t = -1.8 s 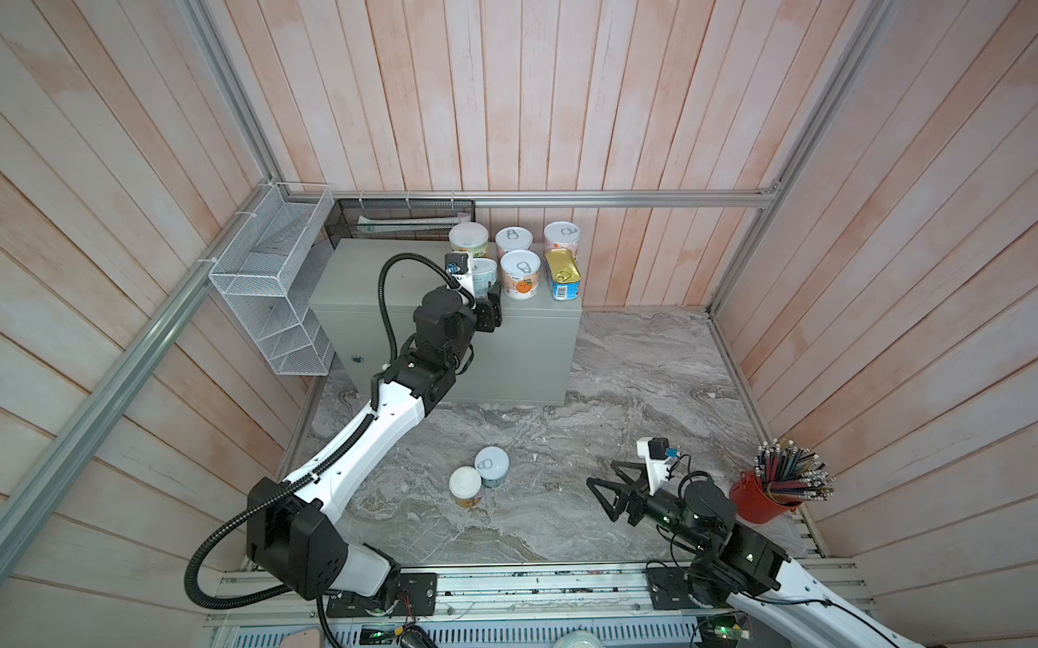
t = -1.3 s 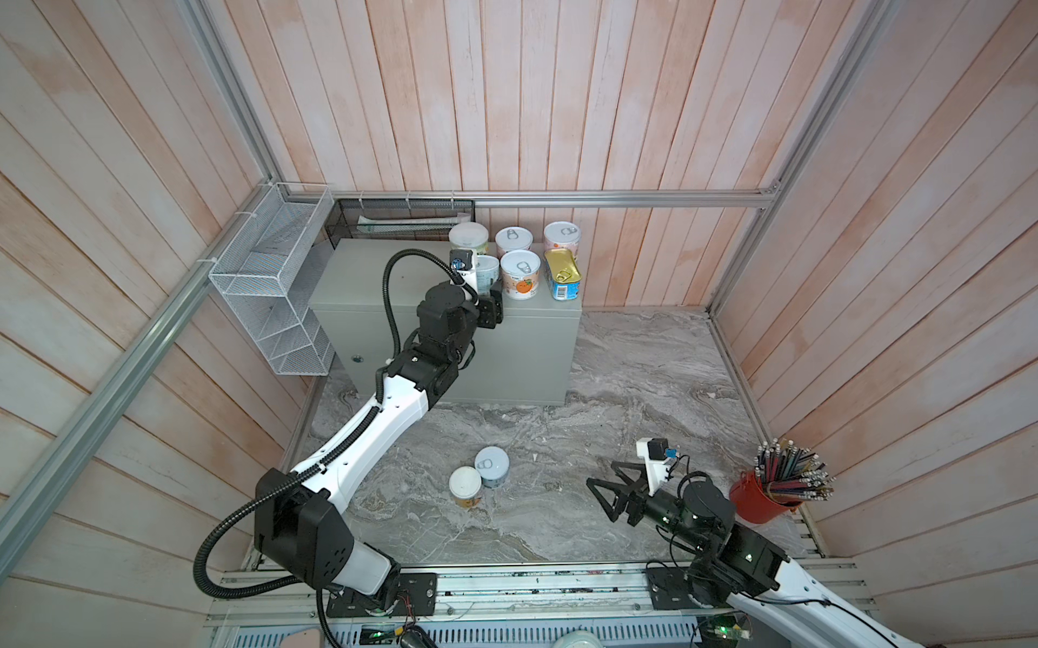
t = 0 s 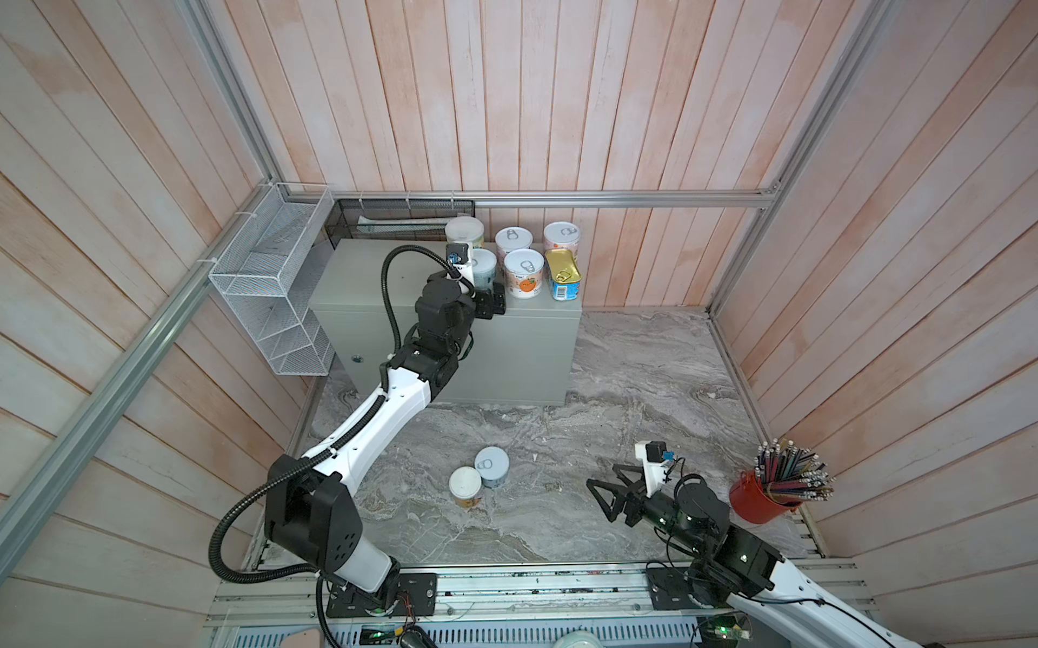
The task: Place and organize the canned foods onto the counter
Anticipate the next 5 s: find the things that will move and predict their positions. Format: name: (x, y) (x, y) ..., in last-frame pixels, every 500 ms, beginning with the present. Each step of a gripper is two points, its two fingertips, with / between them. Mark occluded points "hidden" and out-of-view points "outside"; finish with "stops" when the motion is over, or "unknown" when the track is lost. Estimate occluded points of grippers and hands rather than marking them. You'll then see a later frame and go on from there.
robot's left gripper: (457, 268)/(502, 273) (447, 287)/(494, 289) (446, 319)/(495, 323) (447, 371)/(493, 376) (438, 398)/(479, 396) (420, 416)/(458, 407) (420, 421)/(457, 413) stops
robot's right gripper: (589, 481)/(613, 467) (586, 482)/(611, 469) (582, 480)/(609, 469) (565, 477)/(591, 463) (515, 485)/(544, 464) (487, 472)/(516, 454) (484, 481)/(513, 462) (484, 480)/(512, 463) (485, 470)/(512, 456) (485, 458)/(512, 446) (482, 447)/(509, 436)

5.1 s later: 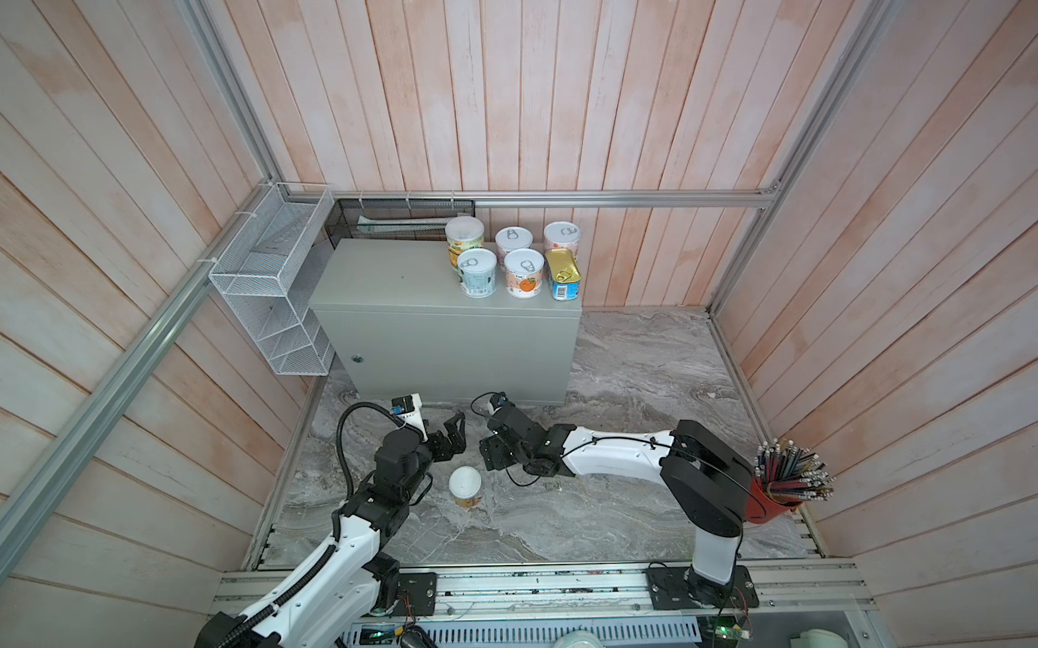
light blue pull-tab can: (496, 450) hidden hidden hidden hidden (585, 452) (583, 455) (578, 460) stops
robot's left gripper: (427, 422)/(463, 416) (428, 422)/(464, 416) (431, 422)/(467, 417) (441, 423)/(476, 423) (482, 424)/(517, 436) (530, 437)/(559, 469) (544, 444)/(568, 482) (570, 444)/(590, 486) (577, 446)/(595, 484) stops
robot's right gripper: (482, 447)/(509, 436) (482, 445)/(507, 435) (499, 447)/(525, 438) (528, 441)/(554, 437) (562, 444)/(587, 444) (581, 439)/(604, 439) (577, 446)/(598, 444) (573, 454)/(592, 450) stops

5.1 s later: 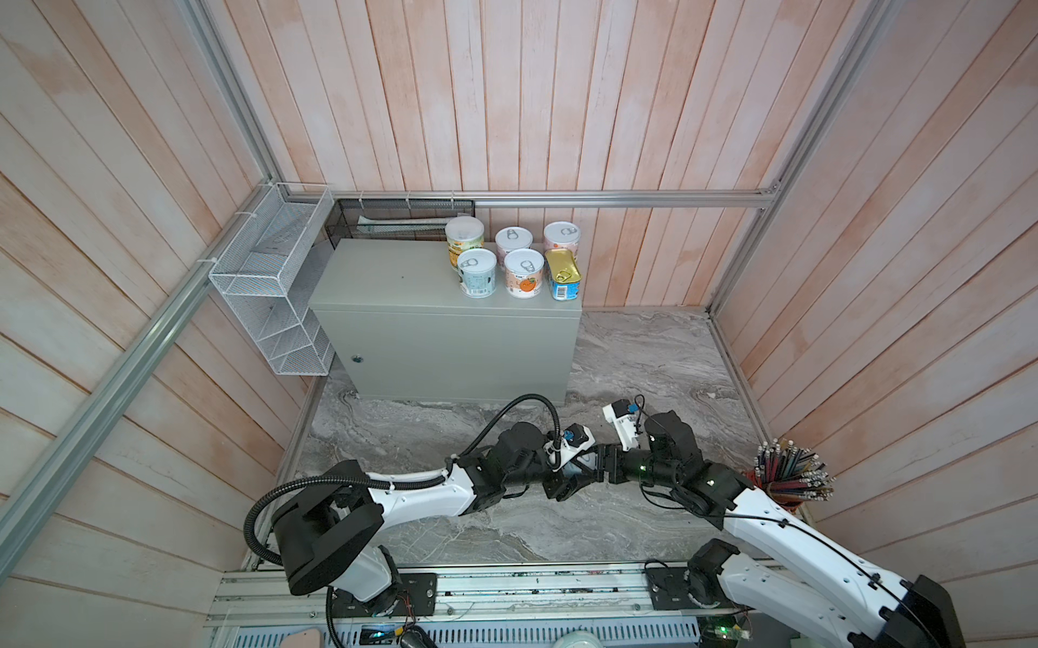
light blue pull-tab can: (577, 463) (577, 463) (576, 458) (572, 458) (567, 445) (548, 401) (499, 336) (458, 279) (439, 242) (415, 239) (427, 243)
robot's left gripper: (582, 448)/(596, 479) (581, 446)/(596, 476) (577, 442)/(594, 471) (567, 443)/(586, 470) (561, 435)/(581, 462) (547, 385)/(575, 408) (484, 327)/(520, 339) (435, 261)/(477, 264) (415, 228)/(454, 227) (399, 236)/(433, 233) (412, 234)/(444, 233)
robot's right gripper: (572, 456)/(589, 453) (572, 455)/(590, 451) (573, 450)/(593, 447) (584, 457)/(603, 456) (591, 456)/(611, 458) (593, 460)/(611, 462) (588, 460)/(605, 459) (586, 466)/(601, 460) (585, 468)/(602, 462) stops

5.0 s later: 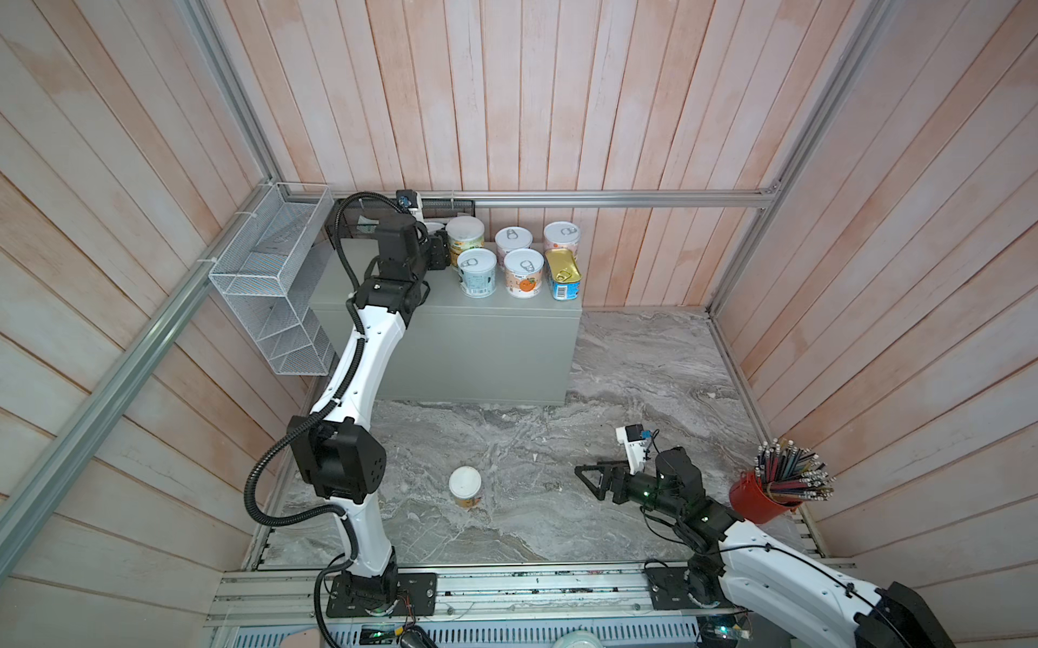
small yellow can with white lid: (465, 488) (465, 488) (465, 488) (465, 488) (465, 488) (465, 488) (465, 488) (465, 487) (465, 481) (486, 468) (530, 460)
robot's left gripper: (412, 234)/(444, 233) (397, 238)/(443, 236) (381, 234)/(430, 229) (374, 303)/(424, 294) (379, 376)/(428, 371) (379, 391)/(427, 384) (372, 394)/(421, 386) (370, 395)/(419, 387) (371, 395)/(420, 387) (381, 396)/(428, 391) (406, 402)/(448, 401)
robot's right gripper: (578, 469)/(597, 464) (577, 469)/(596, 464) (577, 468)/(595, 462) (541, 468)/(561, 456) (489, 476)/(513, 460) (451, 483)/(475, 467) (451, 490)/(475, 475) (451, 487)/(473, 473) (449, 485)/(472, 470) (476, 468)/(498, 457) (518, 462)/(539, 456)

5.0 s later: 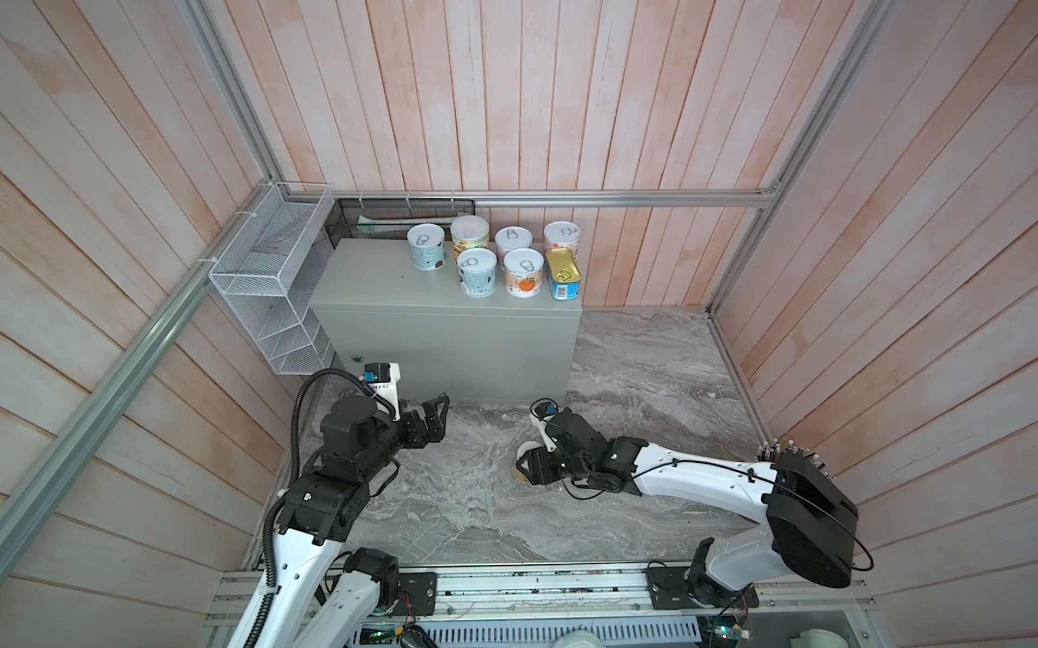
small yellow can with white lid: (530, 460) (555, 459) (581, 458) stops
robot's left gripper: (406, 402)/(448, 401) (431, 413)/(467, 411) (478, 425)/(519, 440) (509, 444)/(543, 473) (536, 450)/(564, 487) (558, 451)/(582, 491) (570, 453)/(593, 493) (578, 451)/(601, 490) (578, 452)/(600, 489) (580, 457)/(596, 482) (581, 453)/(598, 477)
robot's right gripper: (518, 462)/(539, 456) (545, 457)/(566, 454) (569, 456)/(589, 456) (581, 453)/(599, 454) stops

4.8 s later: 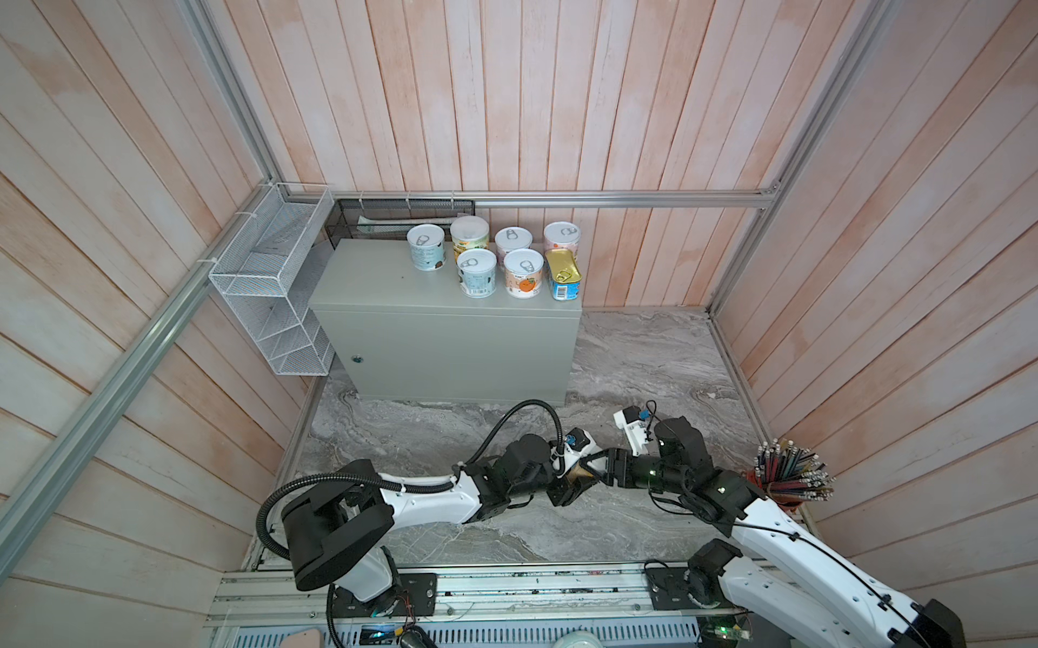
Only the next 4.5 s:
small yellow can with white lid: (584, 463) (589, 458) (556, 424) (524, 390) (482, 348) (439, 281) (425, 261) (422, 266) (428, 269) (431, 272)
robot's left gripper: (581, 455)/(597, 480) (580, 448)/(598, 470) (568, 445)/(588, 466) (539, 407)/(565, 424) (470, 352)/(500, 358) (429, 285)/(461, 287) (411, 262)/(443, 261) (409, 267)/(439, 267) (415, 272)/(444, 273) (410, 270)/(454, 273)
robot's right gripper: (582, 461)/(596, 462) (584, 458)/(603, 457) (597, 455)/(617, 454) (610, 446)/(630, 445) (608, 446)/(631, 442) (610, 454)/(634, 444) stops

